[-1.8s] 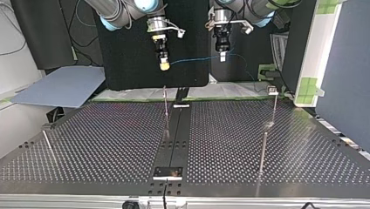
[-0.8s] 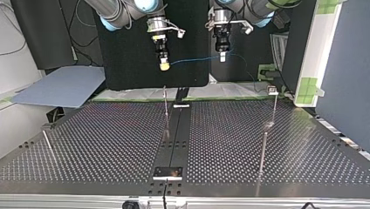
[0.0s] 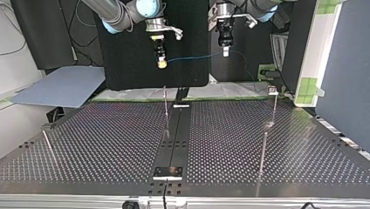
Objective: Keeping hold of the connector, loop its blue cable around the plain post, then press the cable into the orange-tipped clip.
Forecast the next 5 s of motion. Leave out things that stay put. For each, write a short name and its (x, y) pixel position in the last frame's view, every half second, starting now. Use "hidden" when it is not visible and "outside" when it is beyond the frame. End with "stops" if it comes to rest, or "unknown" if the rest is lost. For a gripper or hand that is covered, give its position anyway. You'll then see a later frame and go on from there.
blue cable with connector: (226, 53) (225, 54) (226, 61) (229, 75) (231, 89) (236, 106) (241, 123) (245, 135) (250, 145) stops
robot's left gripper: (226, 55) (226, 56) (234, 64) (241, 78) (252, 90) (276, 105) (282, 130) (300, 157) (314, 168) (314, 169) (303, 164)
robot's right gripper: (163, 64) (162, 61) (163, 73) (159, 91) (152, 107) (162, 115) (165, 130) (173, 134) (183, 135) (183, 136) (180, 137)

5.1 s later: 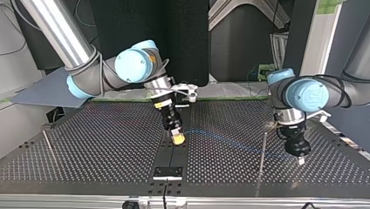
blue cable with connector: (247, 146) (244, 145) (242, 141) (240, 138) (238, 134) (236, 132) (235, 130) (233, 127) (231, 126) stops
robot's left gripper: (302, 163) (284, 156) (279, 153) (279, 151) (274, 147) stops
robot's right gripper: (179, 136) (182, 128) (183, 120) (184, 106) (184, 94) (181, 85) (174, 78) (166, 71) (160, 71) (157, 68) (154, 71)

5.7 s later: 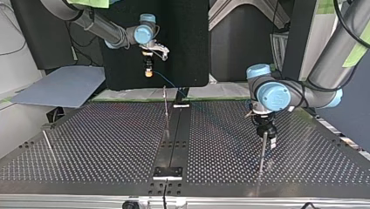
robot's left gripper: (269, 144) (268, 144) (269, 144) (269, 144) (268, 143) (270, 139) (271, 133) (277, 130) (281, 130) (274, 127) (271, 125)
robot's right gripper: (149, 73) (146, 70) (143, 68) (141, 65) (143, 70) (145, 67) stops

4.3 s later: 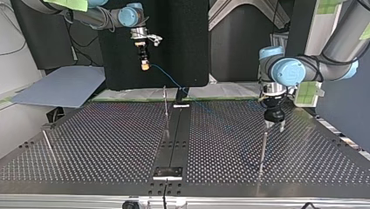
robot's left gripper: (276, 129) (275, 126) (265, 123) (267, 118) (268, 111) (287, 124) (282, 134) (267, 138) (275, 126) (273, 109) (273, 104)

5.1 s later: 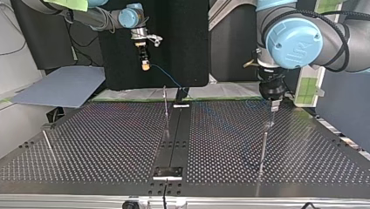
robot's left gripper: (272, 104) (261, 109) (237, 120) (211, 132) (214, 132) (228, 134) (229, 133) (233, 137) (237, 137) (234, 129) (229, 125)

